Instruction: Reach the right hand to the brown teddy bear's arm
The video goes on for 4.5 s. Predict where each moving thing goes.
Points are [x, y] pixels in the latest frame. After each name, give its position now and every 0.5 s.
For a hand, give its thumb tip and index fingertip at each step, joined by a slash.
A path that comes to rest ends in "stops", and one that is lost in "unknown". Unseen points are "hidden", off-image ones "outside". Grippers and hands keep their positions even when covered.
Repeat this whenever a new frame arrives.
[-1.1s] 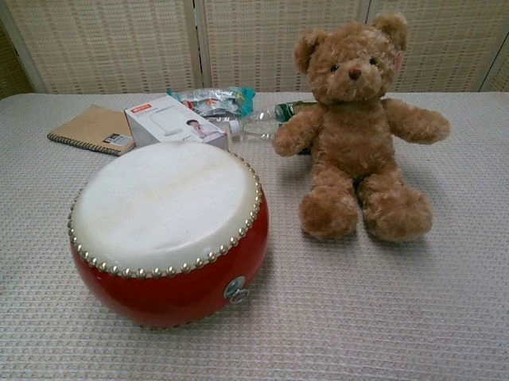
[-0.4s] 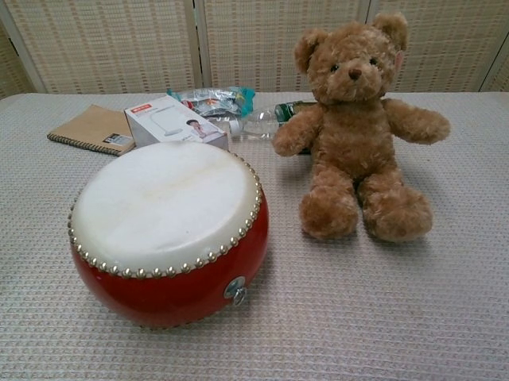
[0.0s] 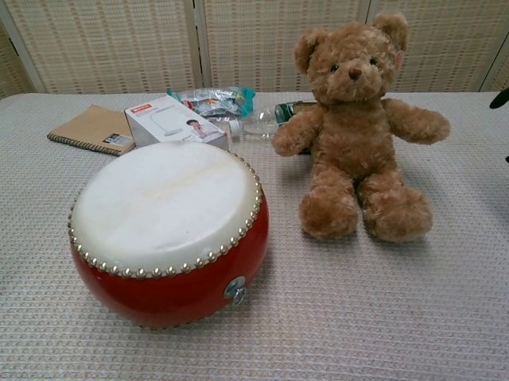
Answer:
black and silver robot hand: [507, 159]/[491, 106] [441, 151]/[430, 110] [425, 145]/[416, 109] [427, 139]/[421, 108] [436, 134]/[433, 107] [438, 138]/[438, 113] [438, 133]/[443, 112] [444, 121]/[451, 103] [449, 117]/[457, 101] [492, 183]/[476, 113]

